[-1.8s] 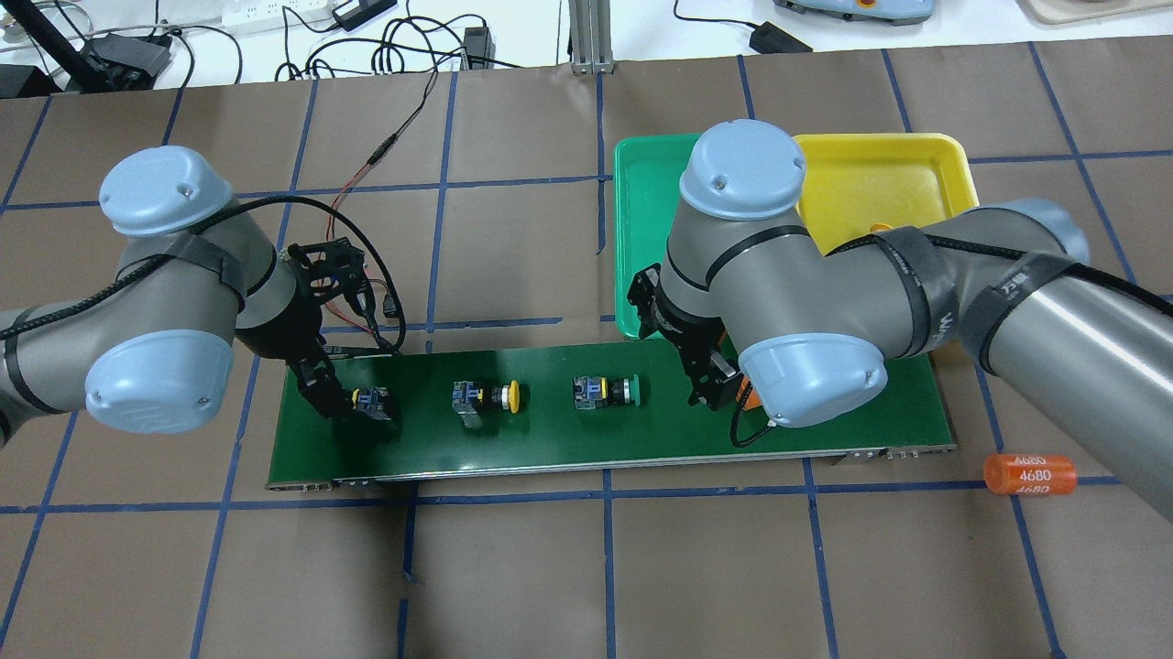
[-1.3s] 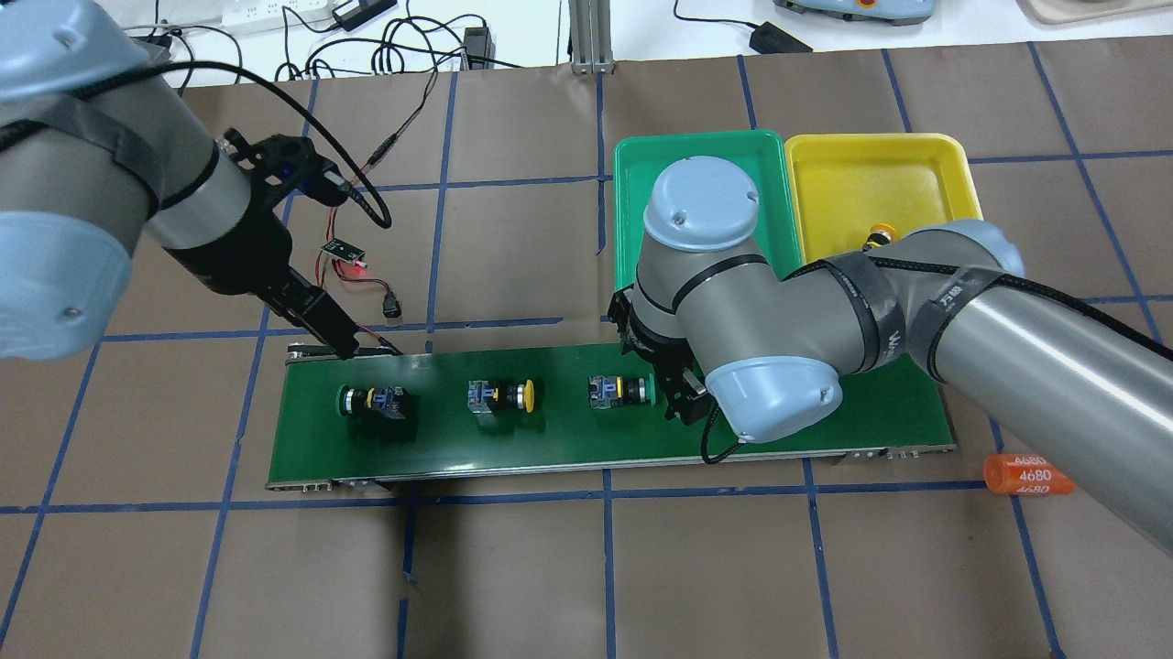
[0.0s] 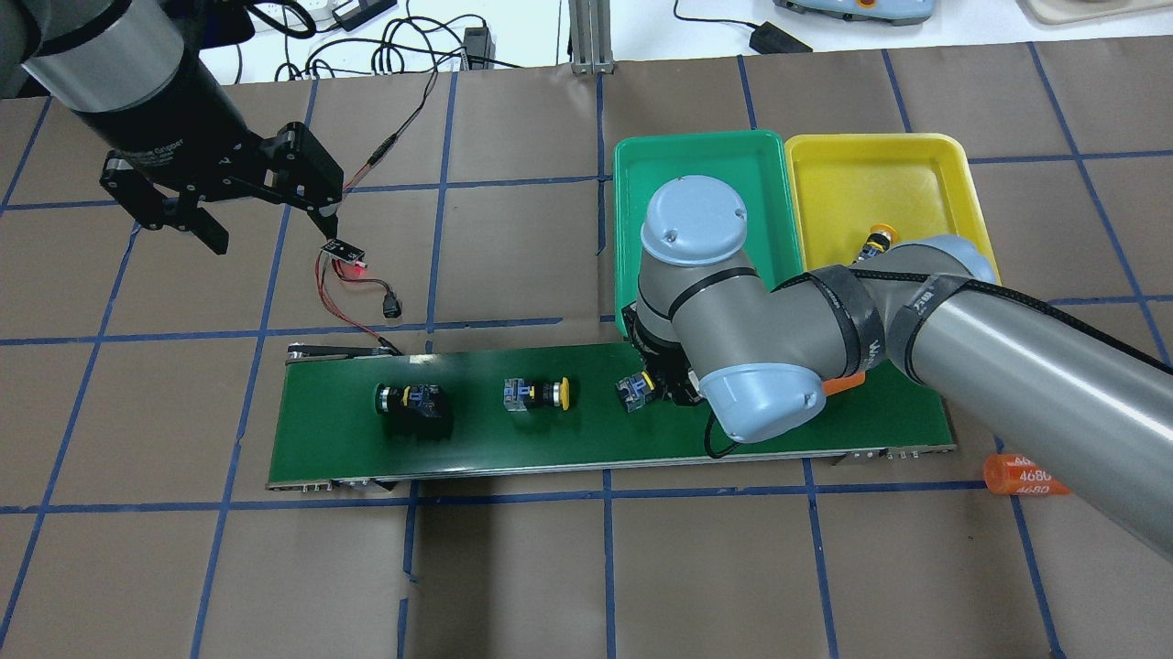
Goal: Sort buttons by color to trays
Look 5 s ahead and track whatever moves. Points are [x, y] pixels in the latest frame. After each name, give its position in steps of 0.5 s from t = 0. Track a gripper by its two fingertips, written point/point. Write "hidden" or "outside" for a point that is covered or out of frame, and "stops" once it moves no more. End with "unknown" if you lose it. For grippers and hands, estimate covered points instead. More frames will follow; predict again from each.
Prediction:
green push button: [647, 386] [680, 346] [705, 279] [706, 241] [686, 232] stops
yellow push button: [537, 394] [552, 394] [566, 394] [581, 393] [596, 390] [610, 390] [623, 390] [638, 389] [652, 388] [668, 389] [682, 387]
green push button: [409, 399] [423, 397] [437, 397] [451, 396] [465, 395] [479, 394] [493, 393] [508, 393] [522, 392] [538, 392] [554, 391]
orange cylinder: [827, 377] [841, 375] [853, 374] [867, 373] [883, 372] [897, 372] hidden hidden hidden hidden [1014, 429]
robot's left gripper: [231, 246]/[330, 231] [264, 232]/[361, 221] [269, 230]/[366, 220] [266, 222]/[364, 212] [267, 219]/[365, 209] [268, 221]/[365, 210] [271, 224]/[367, 223] [265, 221]/[361, 227] [255, 226]/[355, 223] stops
robot's right gripper: [654, 372]/[669, 393] [681, 339]/[696, 359] [735, 253]/[749, 273] [719, 227]/[733, 247] [697, 211]/[736, 260] [717, 258]/[765, 315] [720, 327]/[768, 392] [670, 339]/[714, 402] [650, 348]/[691, 409] [656, 360]/[697, 418] [671, 375]/[702, 416]

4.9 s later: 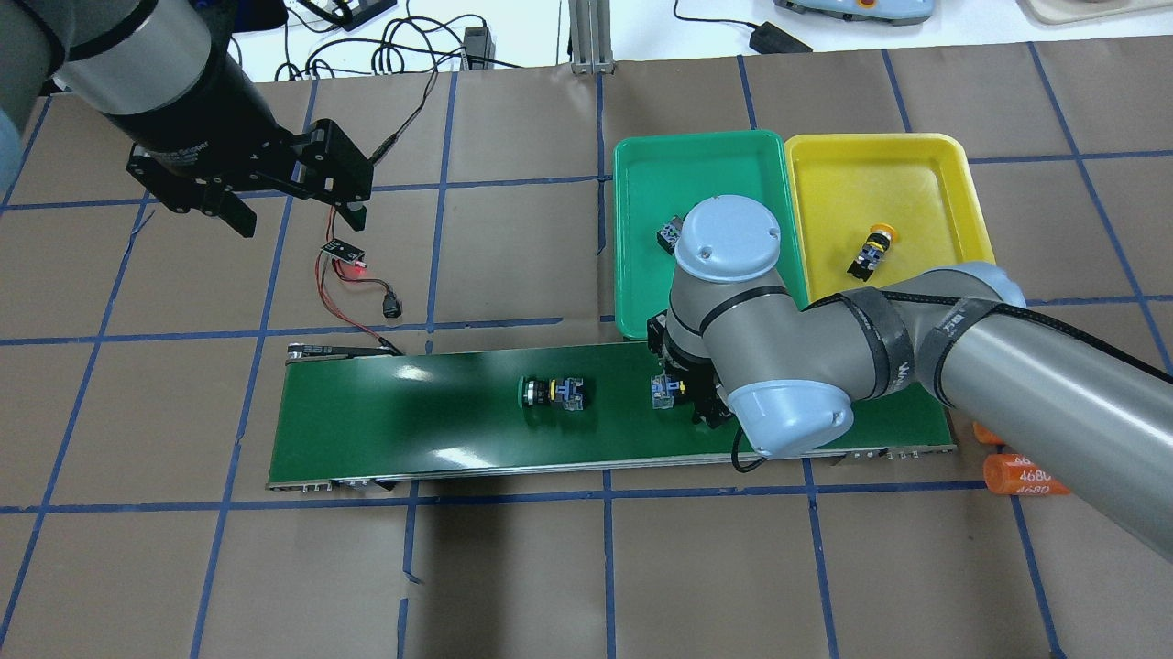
yellow push button: [682, 390] [680, 370] [722, 327] [773, 287] [838, 275] [902, 264] [924, 260] [924, 260] hidden [924, 260] [924, 260]
green push button: [552, 392] [566, 390] [581, 390] [595, 390] [610, 388] [625, 387] [640, 386] [656, 384] [670, 384] [684, 383] [702, 383]
robot's right gripper: [671, 376]/[702, 418] [676, 368]/[691, 387] [689, 318]/[707, 337] [772, 278]/[795, 294] [904, 257]/[930, 268] [940, 232]/[983, 249] [909, 215]/[970, 246] [813, 228]/[876, 278] [754, 309]/[803, 372] [733, 334]/[774, 396] [717, 342]/[755, 402]

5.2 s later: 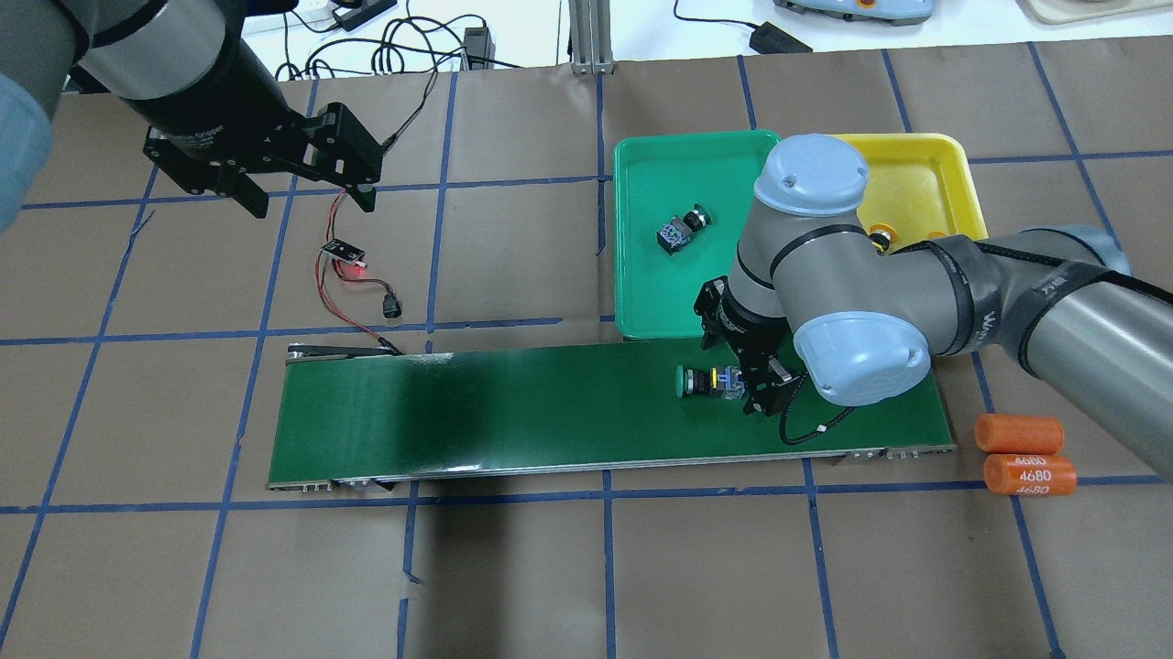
green push button: [709, 383] [725, 389] [734, 385] [730, 338] [714, 280] [701, 270] [697, 289] stops
robot's right gripper: [713, 348]/[750, 407] [722, 364]/[760, 419] [732, 384]/[749, 402] [729, 332]/[746, 351] [711, 255]/[729, 271] [701, 252]/[718, 267] [691, 238]/[736, 275] [698, 221]/[764, 253] [743, 242]/[834, 257] [797, 265]/[896, 269] [808, 268]/[907, 271]

